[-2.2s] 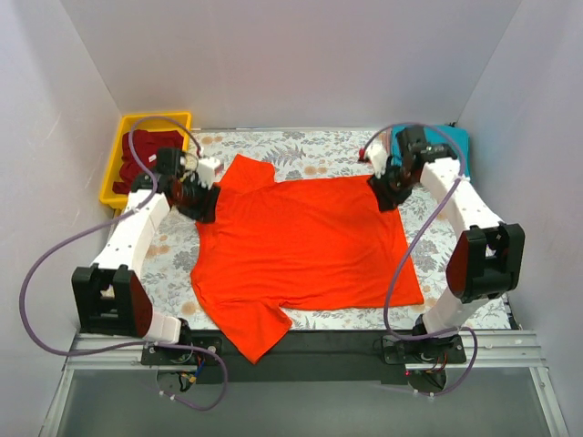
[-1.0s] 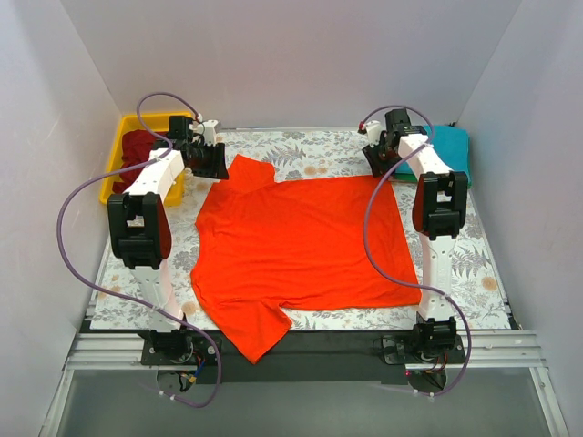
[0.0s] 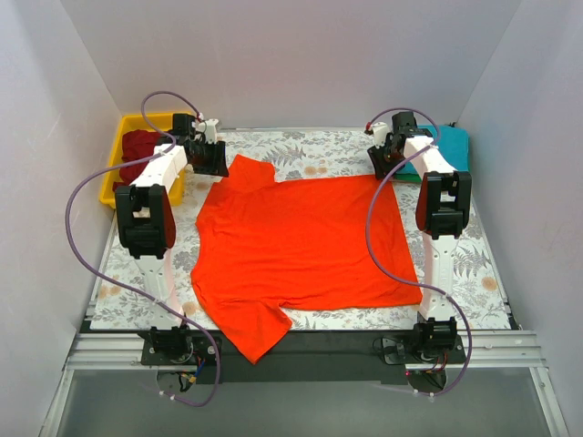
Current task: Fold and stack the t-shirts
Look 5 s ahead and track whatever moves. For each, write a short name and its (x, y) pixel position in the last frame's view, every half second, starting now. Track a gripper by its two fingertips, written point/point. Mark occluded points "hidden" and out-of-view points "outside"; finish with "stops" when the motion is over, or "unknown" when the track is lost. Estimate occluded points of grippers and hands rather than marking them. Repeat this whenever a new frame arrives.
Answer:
orange t-shirt: (293, 248) (294, 247) (295, 246) (295, 246) (295, 246) (296, 246) (296, 249) (296, 254) (295, 258) stops
robot's left gripper: (217, 174)/(228, 175) (222, 172)/(232, 172) (235, 166)/(244, 168) (240, 165)/(241, 165) (238, 151)/(240, 151) (233, 161)/(235, 162) (228, 173)/(230, 174) (225, 194)/(227, 195) (224, 215)/(225, 216) (224, 230)/(226, 231) (224, 239)/(229, 241)
robot's right gripper: (378, 178)/(386, 174) (382, 176)/(382, 176) (382, 176)/(382, 176) (380, 180)/(380, 180) (381, 178)/(381, 178) (386, 177)/(386, 177) (387, 181)/(387, 181) (390, 192)/(390, 192) (390, 210)/(390, 210) (390, 214)/(390, 214) (387, 221)/(393, 217)

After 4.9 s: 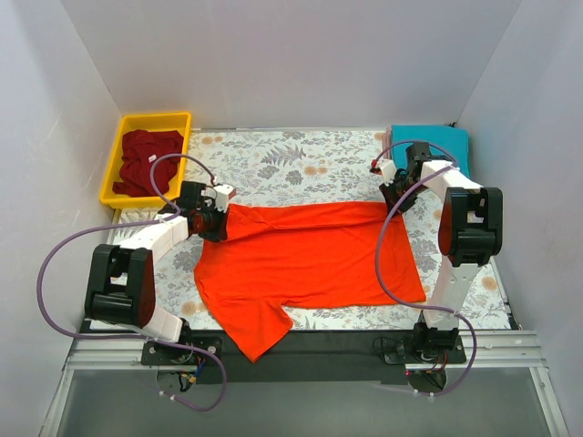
robot's left gripper: (225, 236)/(227, 237) (217, 220)/(225, 221) (217, 226)/(226, 226) (210, 231)/(220, 230) (213, 233)/(222, 232) (218, 230)/(220, 229) (216, 238)/(217, 238) (217, 255)/(220, 257) (199, 202)/(210, 205) (202, 203)/(214, 202) (206, 210)/(217, 209)
robot's right gripper: (390, 217)/(390, 217) (375, 197)/(380, 193) (294, 196)/(297, 193) (259, 211)/(264, 207) (253, 215)/(257, 211) (252, 217)/(252, 217) (259, 224)/(259, 224) (266, 250)/(266, 250) (283, 229)/(286, 222) (364, 199)/(370, 195) (388, 208)/(397, 204)

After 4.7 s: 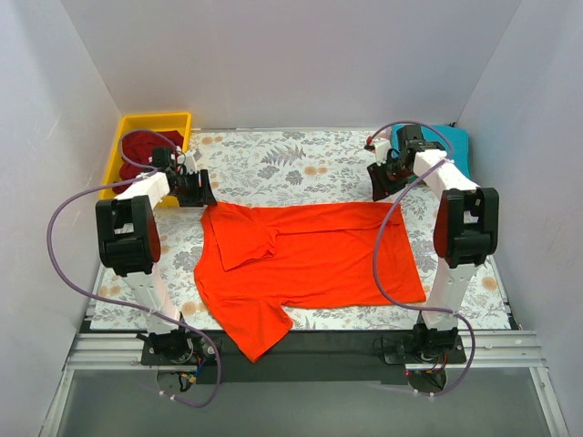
robot's left gripper: (203, 205)/(216, 203) (210, 211)/(216, 210) (205, 208)/(207, 208) (200, 205)/(210, 204) (202, 223)/(216, 222) (201, 235)/(215, 234) (205, 229)/(218, 225) (206, 233)/(219, 227) (201, 233)/(214, 226) (200, 233)/(213, 225) (197, 204)/(208, 200)
robot's right gripper: (374, 200)/(381, 195) (389, 213)/(396, 210) (388, 211)/(397, 207) (386, 192)/(395, 187) (387, 220)/(396, 214) (391, 227)/(397, 222) (395, 226)/(395, 226) (397, 226)/(397, 226) (399, 225)/(399, 225) (402, 225)/(402, 225) (390, 202)/(394, 199)

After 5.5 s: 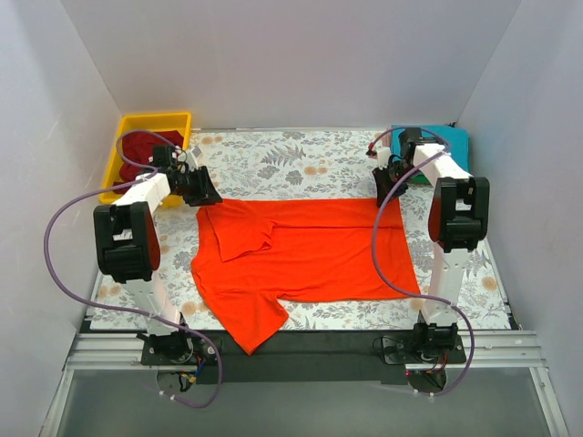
orange t-shirt: (291, 256) (291, 256) (291, 256) (291, 256) (292, 256) (292, 257) (290, 250) (288, 237) (286, 228) stops
robot's left gripper: (214, 202)/(221, 200) (211, 224)/(218, 222) (214, 233)/(223, 230) (220, 233)/(221, 232) (218, 238)/(219, 237) (215, 221)/(221, 220) (215, 218)/(219, 217) (212, 189)/(216, 188) (203, 186)/(216, 188) (218, 237)/(228, 244) (218, 226)/(226, 230)
robot's right gripper: (378, 206)/(379, 206) (379, 210)/(380, 210) (380, 210)/(380, 210) (380, 210)/(381, 210) (381, 211)/(381, 211) (381, 208)/(381, 208) (381, 208)/(381, 208) (374, 187)/(377, 185) (375, 193)/(383, 185) (387, 251)/(392, 246) (369, 222)/(372, 219)

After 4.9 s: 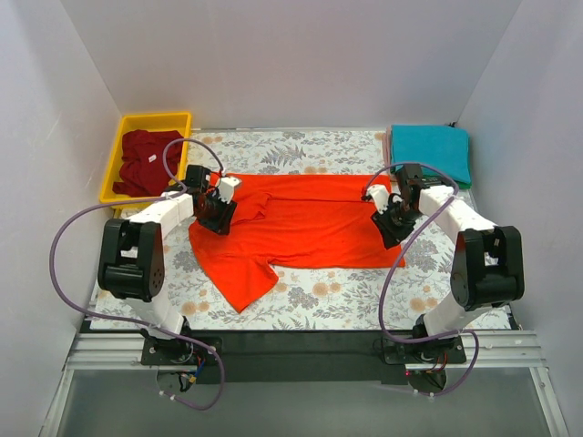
robot's right gripper: (385, 247)/(389, 243) (298, 193)/(300, 191) (261, 216)/(266, 213) (258, 215)/(265, 211) (260, 213)/(261, 212) (261, 213)/(261, 213) (261, 213)/(261, 213) (261, 213)/(261, 213) (261, 214)/(261, 214) (262, 208)/(262, 208) (264, 209)/(264, 209)

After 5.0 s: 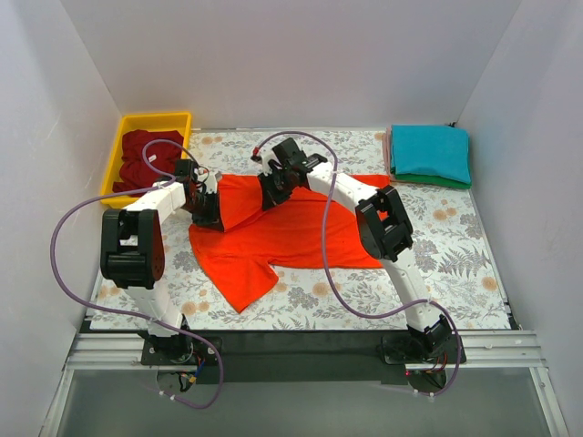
robot's left gripper: (222, 230)/(224, 230) (219, 226)/(225, 226) (218, 228)/(228, 229) (221, 226)/(230, 227) (217, 245)/(225, 256) (222, 289)/(227, 304) (229, 292)/(232, 309) (228, 295)/(231, 313) (235, 287)/(236, 304) (238, 298)/(237, 317) (243, 301)/(243, 303)
robot's right gripper: (264, 208)/(264, 208) (267, 217)/(275, 212) (348, 215)/(359, 209) (364, 216)/(375, 210) (389, 241)/(396, 232) (395, 263)/(399, 253) (399, 264)/(402, 257) (401, 261)/(401, 261) stops

